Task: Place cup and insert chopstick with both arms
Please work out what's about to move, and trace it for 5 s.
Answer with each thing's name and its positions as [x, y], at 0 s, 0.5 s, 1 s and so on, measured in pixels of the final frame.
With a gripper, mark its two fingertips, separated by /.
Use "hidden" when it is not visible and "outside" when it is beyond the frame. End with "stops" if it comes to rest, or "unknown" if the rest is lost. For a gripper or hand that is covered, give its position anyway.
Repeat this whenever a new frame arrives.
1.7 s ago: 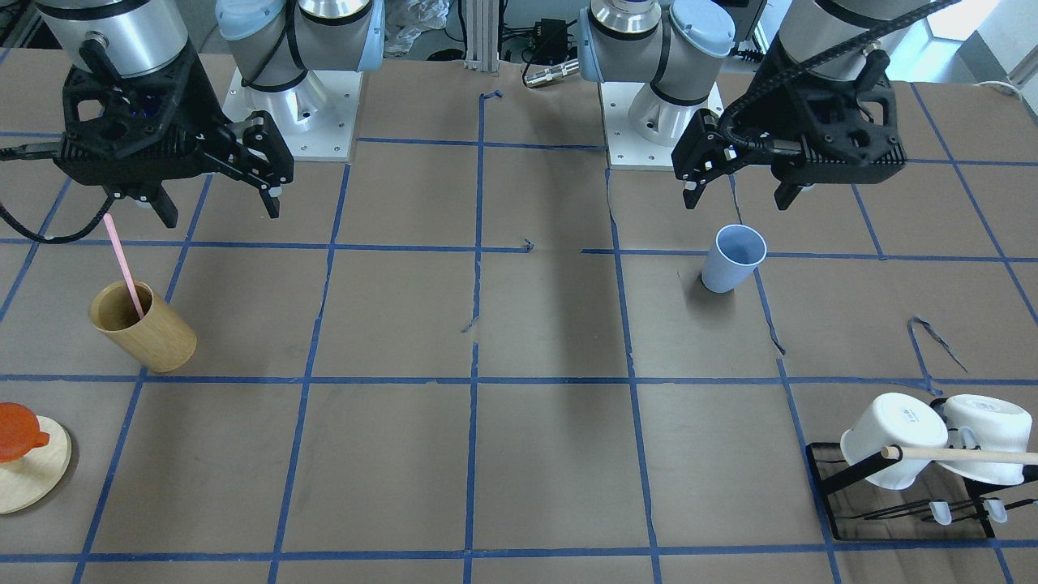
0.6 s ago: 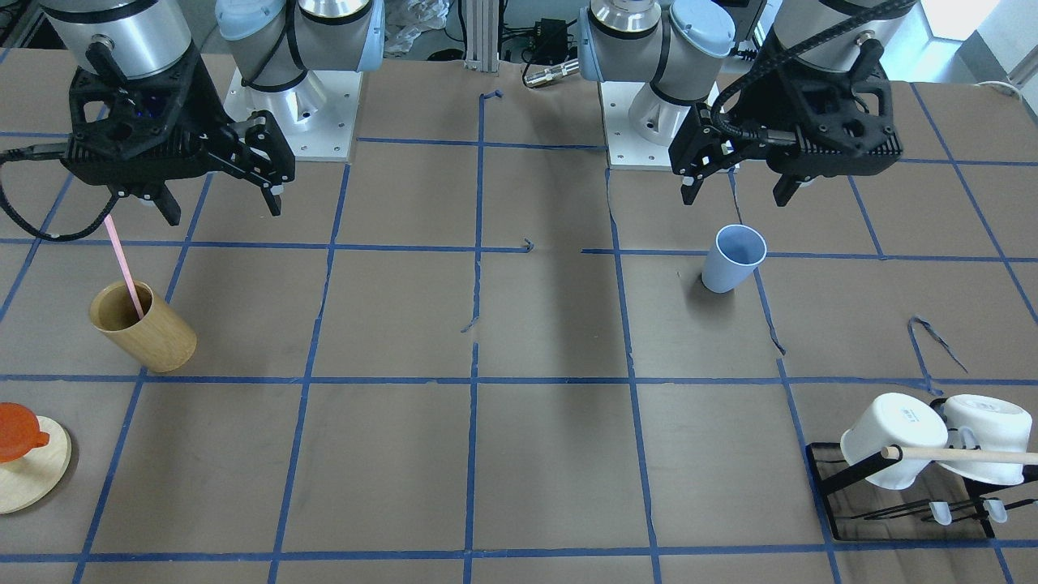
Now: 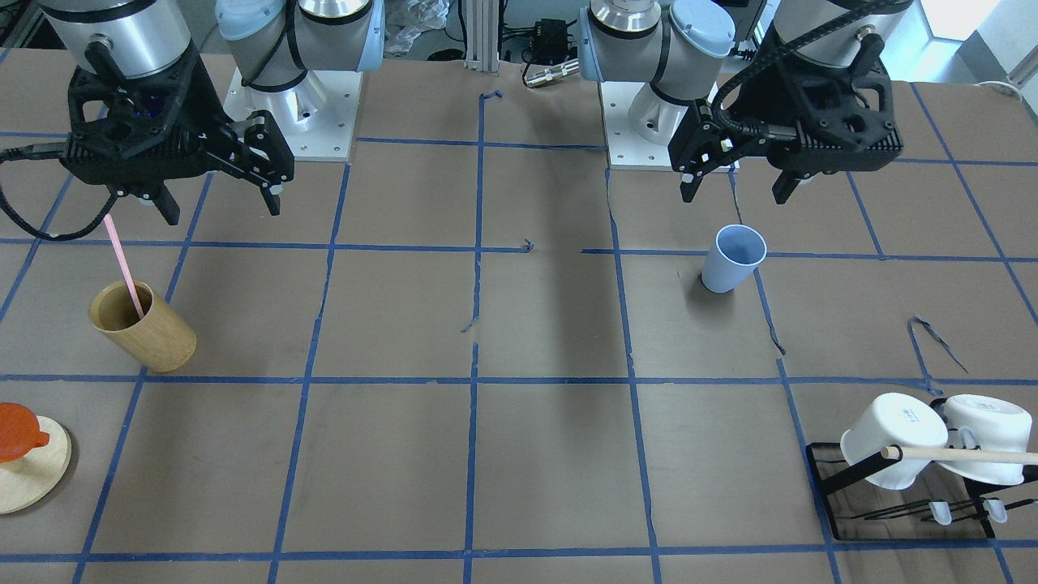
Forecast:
robot's left gripper: [773, 197]/[689, 197] [771, 195]/[688, 195] [769, 191]/[686, 191] [765, 189]/[683, 189] [767, 190]/[686, 191] [771, 190]/[690, 191] [765, 198]/[690, 201] [759, 213]/[698, 219] [729, 243]/[675, 244] [714, 244]/[677, 243] [713, 245]/[711, 245]
robot's right gripper: [274, 209]/[181, 218] [266, 204]/[173, 212] [258, 197]/[166, 204] [261, 196]/[170, 200] [260, 198]/[169, 199] [259, 201]/[171, 195] [258, 201]/[170, 195] [256, 203]/[168, 198] [236, 208]/[147, 207] [152, 220]/[66, 216] [140, 237]/[70, 223]

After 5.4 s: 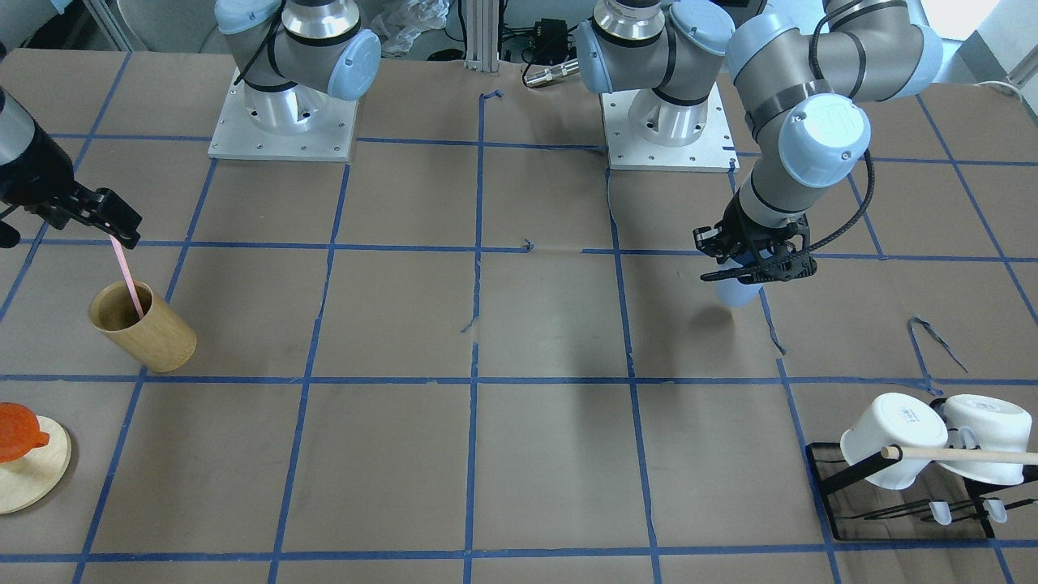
light blue cup: [741, 277] [669, 321] [597, 364] [531, 400] [503, 396] [476, 393] [460, 395] stops
pink chopstick: [130, 284] [131, 287] [132, 291] [131, 293] [119, 290] [107, 287] [99, 254] [132, 233] [217, 257] [303, 282] [414, 309]
bamboo cylinder holder: [143, 326] [143, 326] [143, 326] [142, 327] [134, 330] [126, 334] stops
robot's left gripper: [720, 258]/[717, 258] [659, 299]/[656, 300] [552, 342]/[549, 343] [505, 393]/[502, 395] [465, 390]/[462, 391] [452, 378]/[449, 380] [446, 378]/[441, 380] [497, 380]/[453, 406] [607, 324]/[536, 344] [722, 217]/[652, 214] [739, 223]/[660, 211]
robot's right gripper: [133, 242]/[68, 223] [138, 246]/[78, 229] [140, 245]/[89, 233] [126, 242]/[110, 239] [111, 238]/[104, 237] [97, 222]/[91, 221] [81, 192]/[74, 191] [87, 130]/[79, 130] [164, 134]/[156, 134] [289, 198]/[281, 197] [431, 242]/[423, 241]

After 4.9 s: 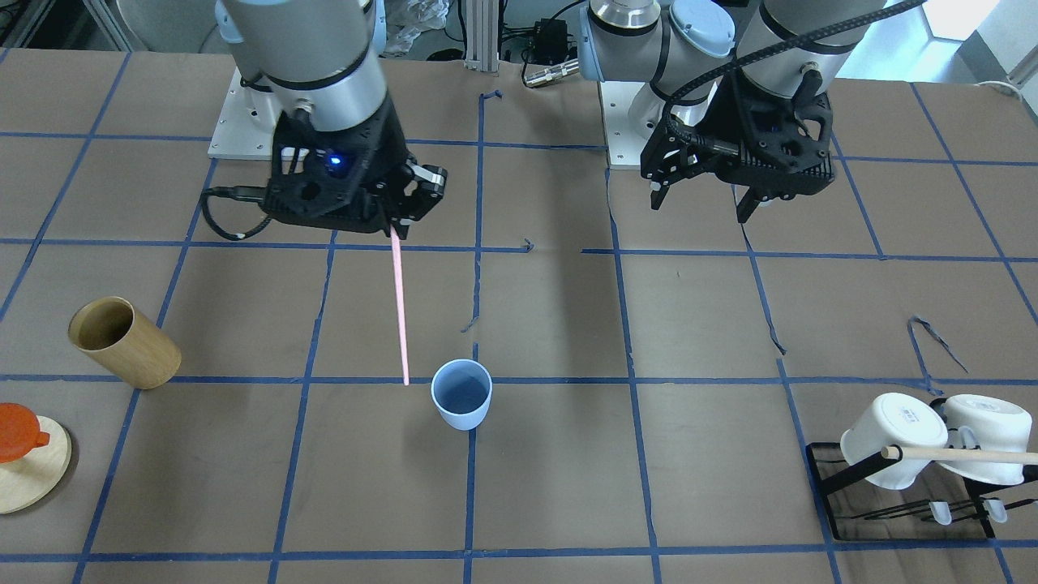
pink chopstick: [399, 303] [450, 323] [459, 331] [460, 337] [459, 344] [457, 352] stops
robot's left gripper: [736, 217]/[657, 206] [744, 226]/[663, 216] [746, 223]/[665, 217] [746, 219]/[665, 214] [745, 214]/[664, 209] [742, 209]/[663, 205] [742, 208]/[662, 204] [740, 208]/[660, 204] [740, 209]/[660, 205] [755, 208]/[674, 206] [761, 213]/[680, 213]
robot's right gripper: [400, 231]/[393, 230] [458, 261]/[451, 260] [460, 264]/[453, 263] [462, 274]/[455, 274] [463, 280]/[455, 280] [471, 282]/[445, 280] [454, 298]/[415, 298] [320, 276]/[266, 285] [278, 218]/[193, 236] [274, 216]/[179, 231] [270, 219]/[177, 231]

